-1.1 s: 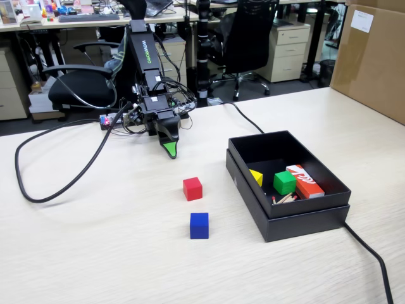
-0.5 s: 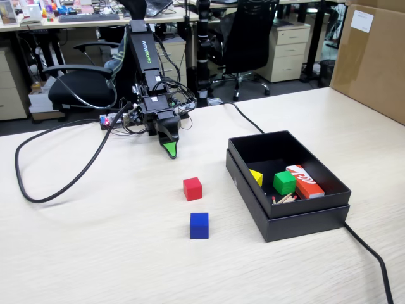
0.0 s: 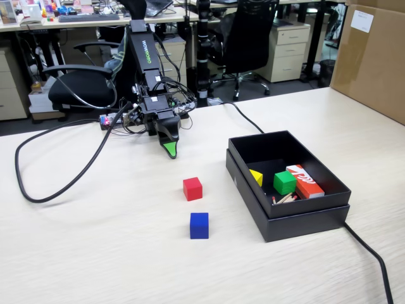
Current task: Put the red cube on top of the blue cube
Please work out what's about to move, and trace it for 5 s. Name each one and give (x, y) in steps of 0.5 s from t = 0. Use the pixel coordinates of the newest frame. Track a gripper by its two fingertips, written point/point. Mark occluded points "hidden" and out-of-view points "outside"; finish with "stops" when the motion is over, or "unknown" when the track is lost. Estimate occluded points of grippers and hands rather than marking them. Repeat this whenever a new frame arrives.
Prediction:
black robot gripper: (173, 158)/(173, 156) (173, 158)/(173, 156) (173, 158)/(173, 156) (173, 158)/(173, 156) (176, 153)/(179, 143) (184, 154)/(192, 153) (188, 173)/(195, 178) (190, 185)/(195, 193) (191, 189)/(196, 200) stops

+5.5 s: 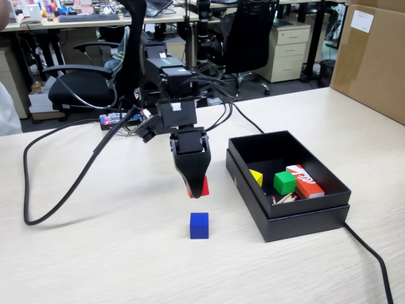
red cube: (197, 186) (196, 205) (197, 210) (198, 214) stops
black robot gripper: (194, 189)/(197, 198) (194, 206)/(195, 218) (195, 209)/(198, 218) (196, 212)/(200, 219) (194, 206)/(199, 210) (187, 187)/(191, 187) (180, 168)/(184, 164) (175, 158)/(177, 150) (175, 160)/(174, 158) stops

